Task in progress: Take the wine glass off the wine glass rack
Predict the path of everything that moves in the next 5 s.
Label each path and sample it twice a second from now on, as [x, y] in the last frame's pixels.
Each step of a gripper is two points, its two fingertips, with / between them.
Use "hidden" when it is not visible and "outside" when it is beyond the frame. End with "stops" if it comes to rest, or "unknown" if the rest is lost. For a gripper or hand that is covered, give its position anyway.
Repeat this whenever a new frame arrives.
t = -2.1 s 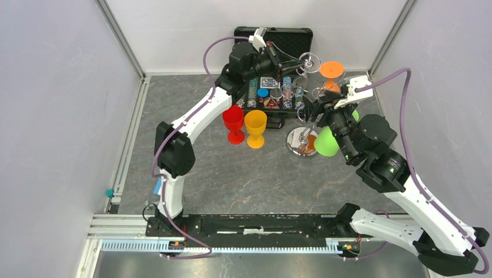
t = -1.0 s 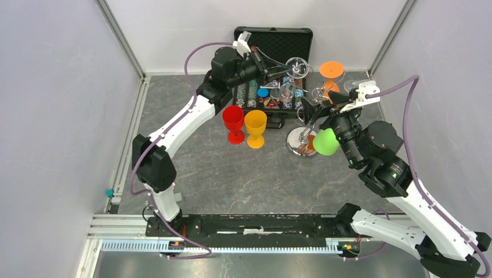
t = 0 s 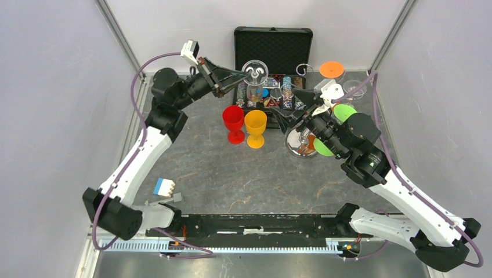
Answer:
clear champagne flute: [254, 91] [250, 117] [248, 131] [249, 129] [265, 111] [270, 99] [266, 100] [262, 98] [258, 99] [253, 100] [239, 91]
robot's left gripper: [248, 74]/[248, 74] [242, 108]/[242, 108] [237, 122]/[237, 122] [238, 124]/[236, 120] [234, 122]/[232, 113] [236, 116]/[229, 111] [236, 114]/[228, 110] [234, 112]/[225, 109] [235, 111]/[228, 109] [232, 110]/[232, 109] [229, 105]/[229, 105]
robot's right gripper: [271, 106]/[291, 90] [253, 122]/[262, 104] [244, 130]/[246, 123] [242, 125]/[242, 125] [271, 95]/[271, 95] [292, 80]/[292, 80] [288, 79]/[288, 79] [283, 78]/[283, 78] [278, 79]/[278, 79] [277, 80]/[277, 80] [263, 90]/[266, 83]

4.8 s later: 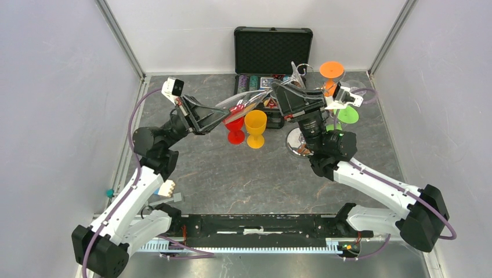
clear champagne flute: [251, 101] [227, 81] [200, 80] [198, 104] [211, 117] [213, 121] stops
robot's left gripper: [230, 110]/[229, 110] [222, 91]/[221, 91] [193, 85]/[193, 85] [201, 115]/[201, 115] [214, 117]/[214, 117] [212, 118]/[218, 119] [204, 104]/[225, 107] [198, 99]/[221, 102] [200, 108]/[223, 111] stops
robot's right gripper: [272, 82]/[273, 80] [260, 95]/[263, 85] [254, 109]/[264, 99] [286, 116]/[301, 104] [321, 118]/[343, 109] [336, 122]/[361, 115] [332, 124]/[359, 120] [326, 106]/[345, 102] [325, 115]/[341, 108] [331, 112]/[341, 108] [333, 111]/[344, 106]

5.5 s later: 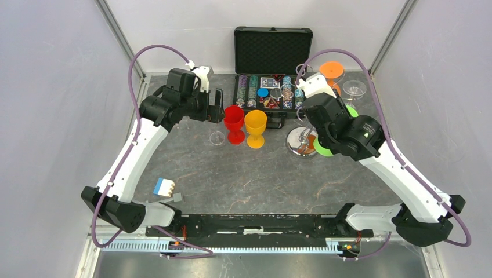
green wine glass: [332, 134] [328, 133] [325, 135] [320, 137] [319, 139] [318, 134] [325, 124] [331, 127] [323, 143] [292, 138] [266, 119]
clear round wine glass: [347, 102] [348, 102] [348, 103] [348, 105] [348, 108] [347, 108] [347, 107] [347, 107] [347, 108] [346, 112] [345, 114]
orange wine glass: [329, 88] [330, 88] [330, 87] [330, 88] [332, 89] [332, 89] [332, 89] [331, 90] [331, 91] [333, 94] [334, 96]
robot's left gripper: [203, 112]/[225, 116] [203, 112]/[225, 116] [203, 112]/[225, 116] [202, 111]/[224, 115] [202, 112]/[224, 115] [203, 112]/[225, 116] [202, 110]/[224, 113] [201, 102]/[223, 106] [210, 102]/[230, 107] [211, 109]/[228, 114] [211, 108]/[220, 115]
robot's right gripper: [333, 111]/[341, 107] [339, 113]/[344, 110] [343, 112]/[343, 112] [331, 115]/[331, 115] [332, 116]/[332, 116] [334, 110]/[334, 110] [334, 102]/[334, 102] [348, 106]/[348, 106] [350, 121]/[350, 121] [317, 112]/[317, 112] [306, 96]/[306, 96]

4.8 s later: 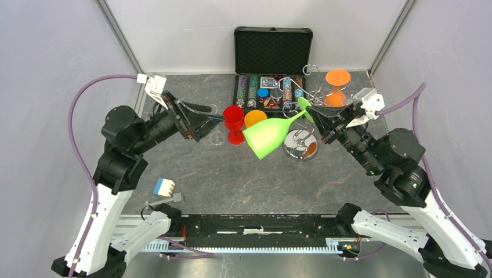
green wine glass: [273, 132] [256, 102] [242, 103] [228, 99] [205, 92] hidden [183, 124] [188, 131] [190, 133] stops
robot's left gripper: [212, 108]/[224, 116] [217, 110]/[221, 117] [225, 108]/[227, 109] [228, 106]/[228, 106] [208, 96]/[208, 96] [187, 112]/[187, 112] [195, 132]/[195, 132] [196, 134]/[197, 134] [192, 132]/[199, 132] [180, 118]/[199, 116] [176, 115]/[200, 112]
robot's right gripper: [307, 104]/[307, 104] [296, 85]/[296, 85] [278, 83]/[278, 83] [263, 87]/[263, 87] [258, 98]/[278, 82] [314, 80]/[344, 74] [340, 89]/[371, 86] [342, 93]/[374, 91] [340, 95]/[372, 92] [328, 90]/[359, 84] [340, 73]/[369, 70]

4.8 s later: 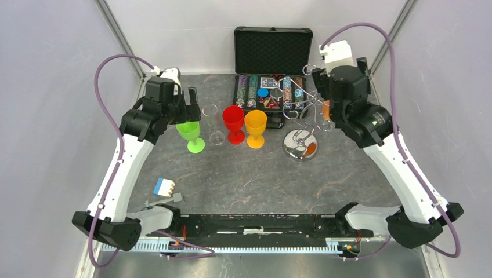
robot's left gripper: [174, 114]/[199, 111] [184, 120]/[207, 119] [189, 122]/[211, 121] stops
robot's right gripper: [331, 81]/[359, 75] [371, 80]/[398, 87] [358, 89]/[375, 100] [356, 98]/[363, 103] [359, 95]/[362, 98] [355, 95]/[357, 98] [357, 95]/[357, 95] [362, 100]/[362, 100] [355, 99]/[355, 99] [351, 92]/[351, 92] [356, 86]/[356, 86]

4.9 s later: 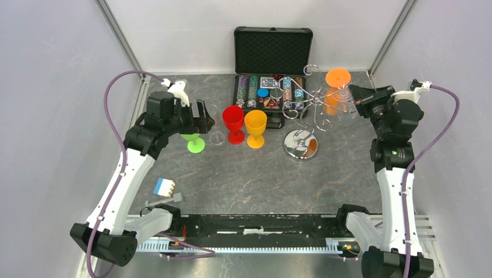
clear round wine glass: [345, 107] [353, 113] [361, 119] [338, 143] [318, 161] [311, 165] [309, 162] [305, 155] [268, 137] [244, 110] [236, 84]
robot's left gripper: [192, 122]/[213, 122] [197, 117]/[217, 119] [211, 109]/[226, 113] [234, 118]/[246, 126] [278, 149]/[282, 172] [308, 160]/[308, 184] [317, 162]/[318, 170] [314, 159]/[314, 159] [274, 128]/[274, 128] [239, 85]/[239, 86] [229, 59]/[229, 59]
robot's right gripper: [352, 86]/[352, 86] [371, 89]/[371, 89] [377, 103]/[377, 103] [349, 132]/[349, 132] [325, 150]/[325, 150] [320, 151]/[320, 151] [319, 150]/[319, 150] [323, 143]/[322, 150] [332, 130]/[334, 130] [342, 98]/[344, 93] [284, 89]/[285, 89]

